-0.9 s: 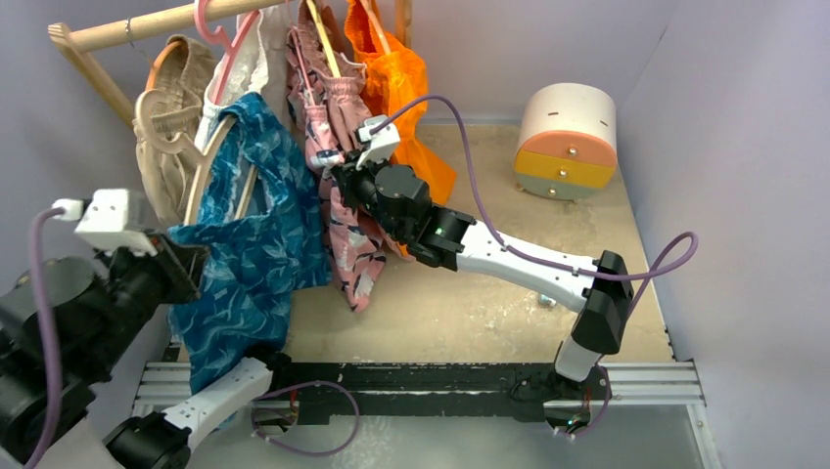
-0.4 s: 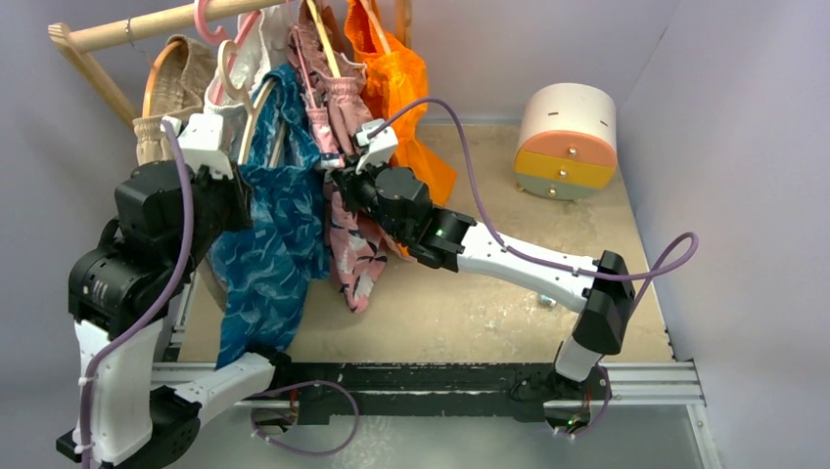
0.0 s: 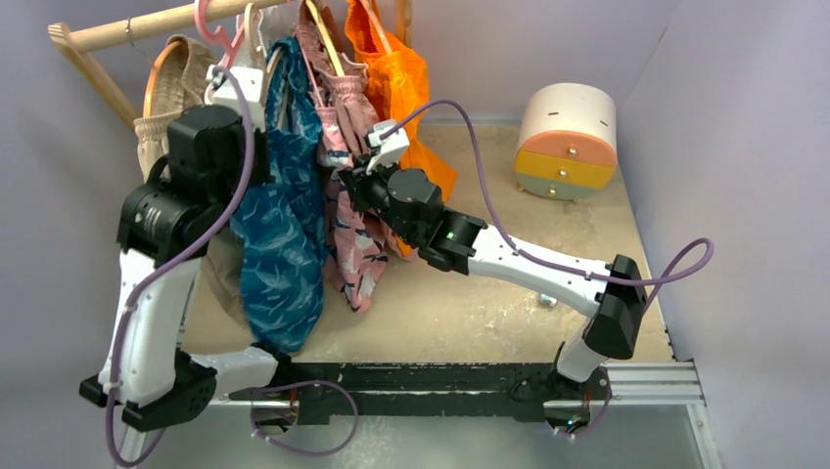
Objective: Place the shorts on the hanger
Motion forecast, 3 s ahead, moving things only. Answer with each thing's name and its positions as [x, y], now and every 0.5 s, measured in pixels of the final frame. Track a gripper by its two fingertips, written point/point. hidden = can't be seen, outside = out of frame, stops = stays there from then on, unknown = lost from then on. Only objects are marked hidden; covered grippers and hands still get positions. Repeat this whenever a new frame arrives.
blue patterned shorts: [280, 203] [287, 178] [295, 168] stops
light wooden hanger: [265, 84] [265, 59] [269, 46] [272, 48] stops
robot's left gripper: [256, 147]/[262, 148] [259, 109]/[265, 109] [264, 106]/[270, 106] [279, 111]/[284, 111] [240, 115]/[274, 113] [278, 161]/[314, 171] [310, 204]/[338, 214]
robot's right gripper: [340, 171]/[341, 171] [336, 174]/[337, 174] [335, 176]/[336, 176] [336, 178]/[338, 178] [347, 177]/[375, 163] [421, 189]/[463, 171] [477, 216]/[513, 210]

